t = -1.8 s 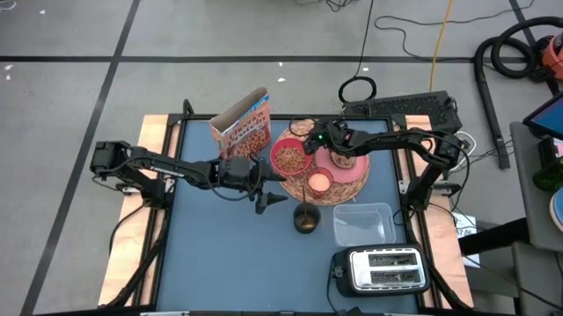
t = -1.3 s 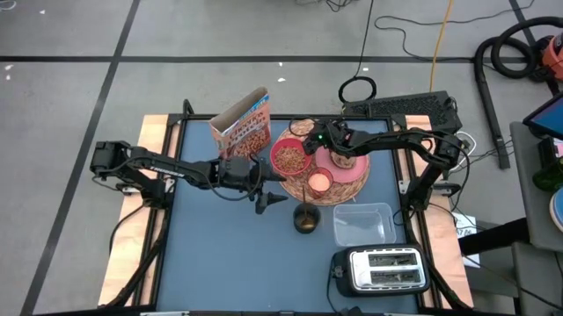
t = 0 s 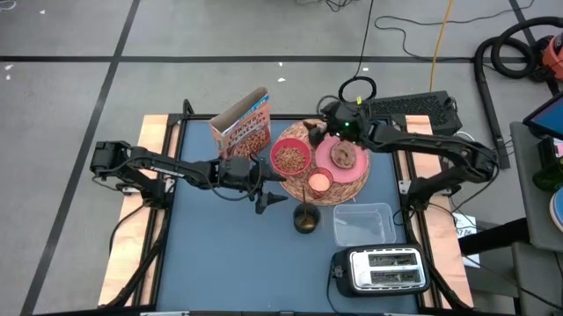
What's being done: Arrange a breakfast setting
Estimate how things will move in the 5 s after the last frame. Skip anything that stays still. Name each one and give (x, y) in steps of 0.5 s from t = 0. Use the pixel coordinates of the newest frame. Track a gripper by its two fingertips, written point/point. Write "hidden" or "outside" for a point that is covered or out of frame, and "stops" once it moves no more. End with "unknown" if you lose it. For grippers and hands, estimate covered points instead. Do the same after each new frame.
robot's left gripper: (286, 181)/(287, 199) (286, 182)/(287, 199) (287, 184)/(290, 201) (299, 191)/(302, 206) (308, 192)/(313, 208) (309, 195)/(312, 206) (310, 198)/(311, 203) (310, 199)/(311, 202) (311, 200)/(311, 201) (311, 200)/(312, 201) (310, 192)/(310, 193)
robot's right gripper: (305, 122)/(320, 111) (311, 153)/(317, 137) (316, 163)/(318, 145) stops

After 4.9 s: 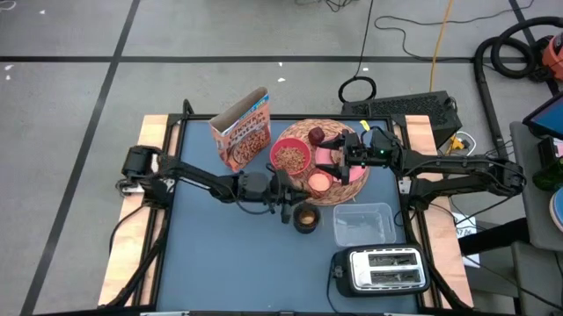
gold spoon: (302, 205) (297, 180) (288, 151) (284, 135) (285, 132) (289, 133) (294, 135) (298, 137) (299, 135) (295, 128) (299, 126)
robot's left gripper: (311, 195)/(311, 196) (300, 172)/(301, 173) (282, 135)/(283, 137) (280, 123)/(280, 124) (280, 119)/(281, 121) (286, 123)/(287, 125) (288, 125)/(288, 127) (290, 129)/(291, 130) (291, 129)/(291, 131) (286, 121)/(286, 122) (286, 119)/(287, 121)
robot's right gripper: (316, 164)/(317, 145) (316, 164)/(317, 145) (311, 164)/(311, 143) (303, 171)/(301, 149) (296, 173)/(295, 150) (295, 172)/(293, 149) (301, 168)/(298, 145) (307, 165)/(303, 140) (306, 155)/(305, 133) (302, 156)/(302, 135) (304, 149)/(304, 129)

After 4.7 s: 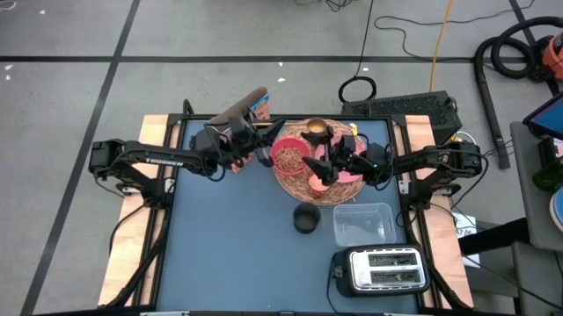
gold spoon: (294, 125) (303, 127) (303, 129) (303, 130) (303, 131) (303, 135) (303, 139) (303, 141) (304, 143) (306, 145) (315, 146)
robot's left gripper: (284, 118)/(285, 120) (290, 122)/(291, 123) (292, 124)/(293, 125) (295, 131)/(296, 133) (296, 134)/(297, 136) (298, 140)/(298, 141) (299, 145)/(300, 147) (299, 145)/(300, 149) (300, 151)/(303, 160) (298, 158)/(300, 167) (297, 160)/(299, 169)
robot's right gripper: (302, 156)/(302, 135) (298, 144)/(298, 126) (302, 133)/(301, 119) (304, 126)/(301, 119) (303, 123)/(299, 122) (300, 123)/(297, 124) (299, 123)/(297, 124) (299, 124)/(297, 125) (297, 126)/(297, 126) (296, 127)/(296, 127) (302, 124)/(302, 124)

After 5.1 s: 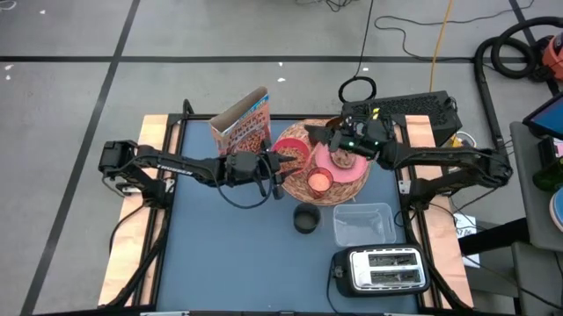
gold spoon: (318, 147) (353, 147) (371, 148) (380, 153) (381, 161) (379, 167) stops
robot's right gripper: (305, 125)/(305, 125) (338, 134)/(339, 134) (360, 137)/(361, 137) (373, 140)/(374, 140) (374, 153)/(375, 153) (371, 155)/(371, 155) (373, 155)/(374, 155) (371, 153)/(376, 152) (372, 152)/(380, 150) (378, 148)/(386, 147) (377, 134)/(386, 132)

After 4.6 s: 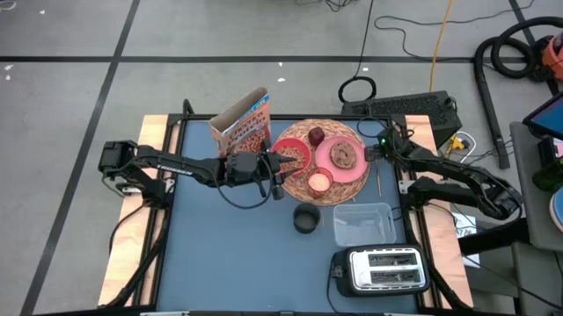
robot's left gripper: (296, 160)/(299, 169) (296, 160)/(299, 169) (296, 160)/(298, 169) (280, 152)/(283, 162) (243, 151)/(245, 161) (206, 149)/(207, 159) (196, 155)/(197, 164) (200, 159)/(201, 167) (214, 166)/(215, 175) (217, 169)/(219, 177) (217, 169)/(219, 177)
robot's right gripper: (377, 147)/(386, 146) (375, 131)/(383, 129) (356, 135)/(359, 132) (347, 141)/(347, 141) (339, 162)/(339, 162) (343, 174)/(343, 174) (355, 173)/(355, 173) (373, 171)/(373, 171) (381, 172)/(381, 172) (378, 176)/(378, 176) (362, 183)/(362, 183)

